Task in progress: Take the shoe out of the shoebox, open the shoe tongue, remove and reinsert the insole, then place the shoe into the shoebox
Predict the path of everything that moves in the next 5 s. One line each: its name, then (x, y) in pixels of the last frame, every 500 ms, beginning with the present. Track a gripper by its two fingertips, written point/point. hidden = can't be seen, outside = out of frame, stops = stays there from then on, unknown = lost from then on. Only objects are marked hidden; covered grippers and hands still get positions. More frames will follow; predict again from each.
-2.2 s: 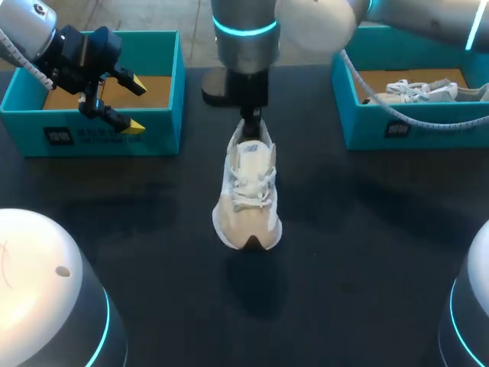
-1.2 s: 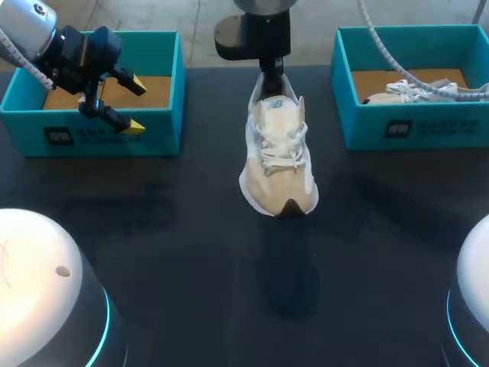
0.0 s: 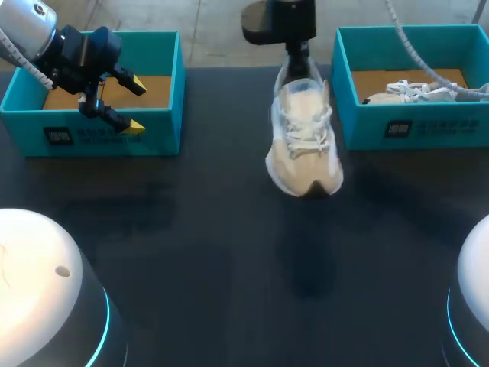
beige and white sneaker: (304, 128) (358, 103) (398, 90) (422, 78) (431, 71) (441, 65) (455, 53) (467, 42) (472, 33) (470, 32) (454, 31)
robot's right gripper: (299, 80)/(299, 75) (342, 58)/(341, 54) (377, 47)/(376, 43) (401, 34)/(400, 30) (404, 33)/(402, 29) (419, 27)/(418, 23) (435, 15)/(434, 11) (449, 5)/(448, 2) outside outside outside

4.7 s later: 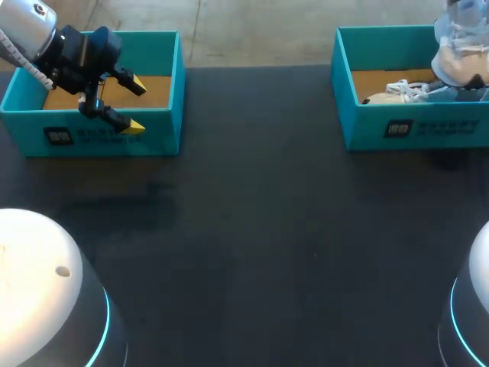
beige and white sneaker: (468, 34) (444, 29) (424, 25) (423, 23) (423, 20) (423, 19) (424, 17) (423, 28) (424, 41) (425, 51) (426, 56)
robot's right gripper: outside outside outside (477, 2)/outside (484, 4)/outside outside outside (487, 22)/outside (486, 39)/outside (487, 48)/outside (487, 53)/outside

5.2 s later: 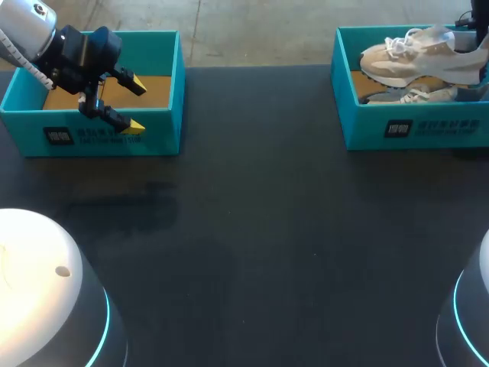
beige and white sneaker: (426, 57) (428, 56) (429, 54) (431, 49) (433, 43) (436, 37) (430, 39) (425, 48) (420, 55) (419, 57) (419, 61)
robot's right gripper: (487, 55)/outside (487, 57)/outside outside outside outside outside outside (483, 42)/(487, 41) (477, 49)/(482, 48) (476, 52)/(481, 51) (475, 57)/(480, 56)

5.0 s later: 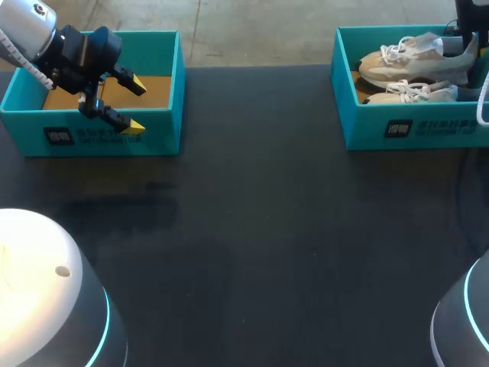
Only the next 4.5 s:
robot's left gripper: (143, 95)/(141, 129) (143, 95)/(141, 129) (143, 95)/(141, 129) (143, 95)/(141, 129) (143, 95)/(141, 129) (143, 95)/(141, 129) (143, 95)/(141, 129) (143, 95)/(141, 129) (135, 89)/(142, 118) (123, 80)/(148, 98)
robot's right gripper: (475, 57)/(480, 56) (474, 62)/(479, 61) (473, 67)/(478, 66) (472, 67)/(478, 66) (460, 63)/(485, 58) (455, 53)/outside (444, 48)/(481, 41) (435, 52)/(474, 45) (436, 55)/(476, 48) (429, 65)/(469, 59)

